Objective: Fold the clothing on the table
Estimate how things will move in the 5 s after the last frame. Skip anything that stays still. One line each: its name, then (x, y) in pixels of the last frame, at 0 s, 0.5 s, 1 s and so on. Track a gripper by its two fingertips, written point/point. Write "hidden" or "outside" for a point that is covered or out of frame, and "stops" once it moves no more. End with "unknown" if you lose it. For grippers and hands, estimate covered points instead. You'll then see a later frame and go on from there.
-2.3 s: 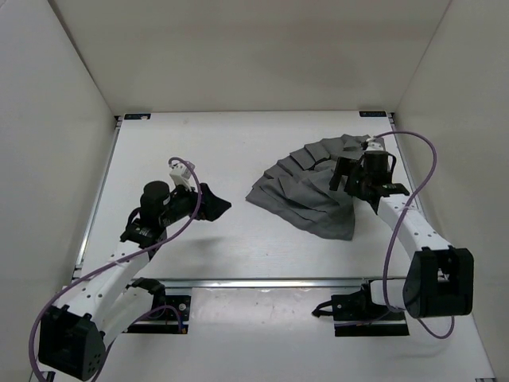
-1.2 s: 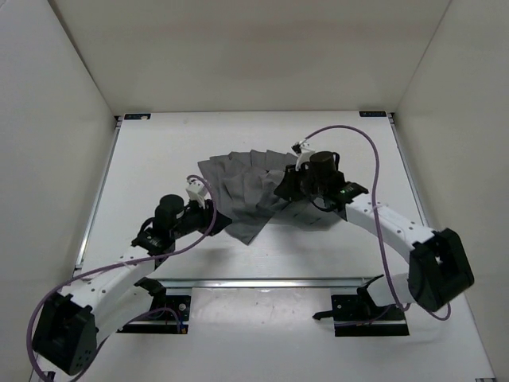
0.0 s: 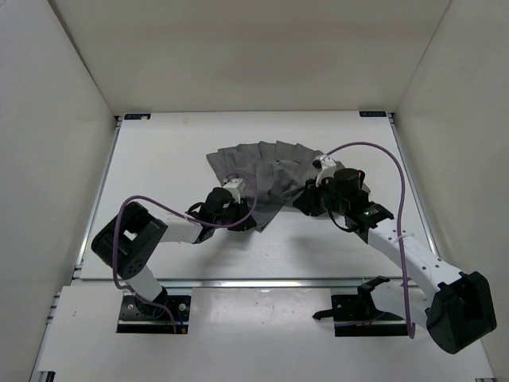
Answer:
gray pleated skirt: (276, 180) (278, 181) (269, 181) (267, 181) (264, 178) (260, 174) (252, 168) (244, 171) (265, 188) (243, 107) (254, 162)
robot's left gripper: (250, 222)/(255, 223) (240, 221)/(240, 221) (226, 198)/(226, 198) (217, 197)/(217, 197) (215, 201)/(215, 201) (213, 201)/(213, 201) (213, 201)/(213, 201) (205, 199)/(205, 199) (199, 191)/(199, 191) (198, 88)/(198, 88) (213, 214)/(213, 214)
robot's right gripper: (293, 203)/(297, 201) (288, 212)/(291, 210) (295, 198)/(298, 198) (267, 215)/(270, 212) (261, 224)/(274, 211) (253, 207)/(267, 195) (253, 194)/(268, 186) (270, 195)/(273, 193) (307, 174)/(309, 173) (306, 78)/(309, 76) (299, 209)/(302, 208)

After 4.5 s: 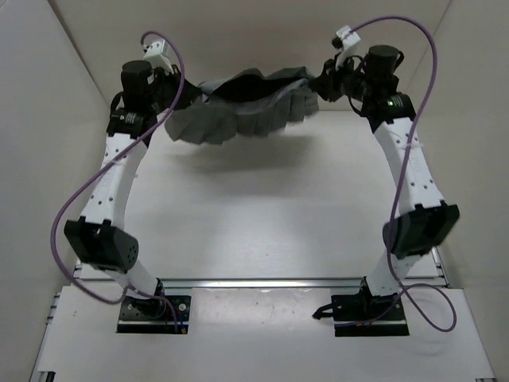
gray pleated skirt: (243, 106) (254, 163) (252, 196) stops
robot's left gripper: (199, 92)/(199, 92) (213, 228)/(213, 228) (199, 225)/(212, 224) (198, 242)/(211, 241) (209, 241)/(212, 241) (212, 240)/(212, 240) (213, 225)/(213, 225) (204, 210)/(204, 210) (200, 166)/(210, 159) (195, 201)/(208, 196) (195, 226)/(208, 221)
robot's right gripper: (309, 85)/(312, 82) (300, 222)/(303, 221) (291, 231)/(306, 223) (299, 244)/(316, 236) (303, 248)/(320, 241) (310, 250)/(313, 249) (318, 231)/(320, 231) (322, 206)/(324, 205) (313, 161)/(325, 161) (322, 199)/(334, 202) (317, 207)/(329, 212)

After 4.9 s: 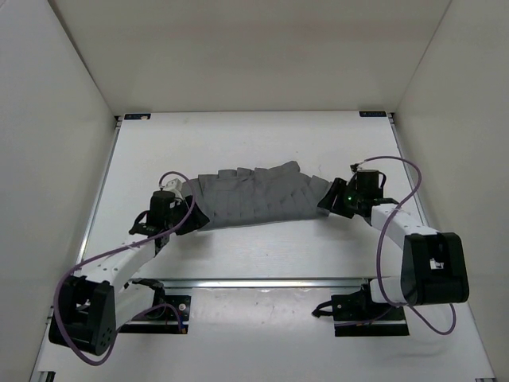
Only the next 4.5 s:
gray pleated skirt: (256, 197) (256, 197) (263, 196) (258, 195) (248, 198) (242, 200) (237, 201) stops
robot's left gripper: (195, 223)/(208, 219) (196, 228)/(209, 224) (198, 226)/(210, 222) (208, 224)/(219, 221) (221, 220)/(221, 220) (222, 220)/(222, 220) (205, 225)/(216, 220) (193, 212)/(199, 210) (193, 212)/(210, 207) (203, 211)/(222, 210)
robot's right gripper: (319, 204)/(331, 209) (315, 210)/(326, 215) (330, 205)/(332, 206) (321, 182)/(324, 182) (266, 192)/(268, 191) (222, 220)/(223, 219) (221, 228)/(224, 225) (226, 195)/(237, 186) (260, 208)/(271, 202) (281, 200)/(294, 196)

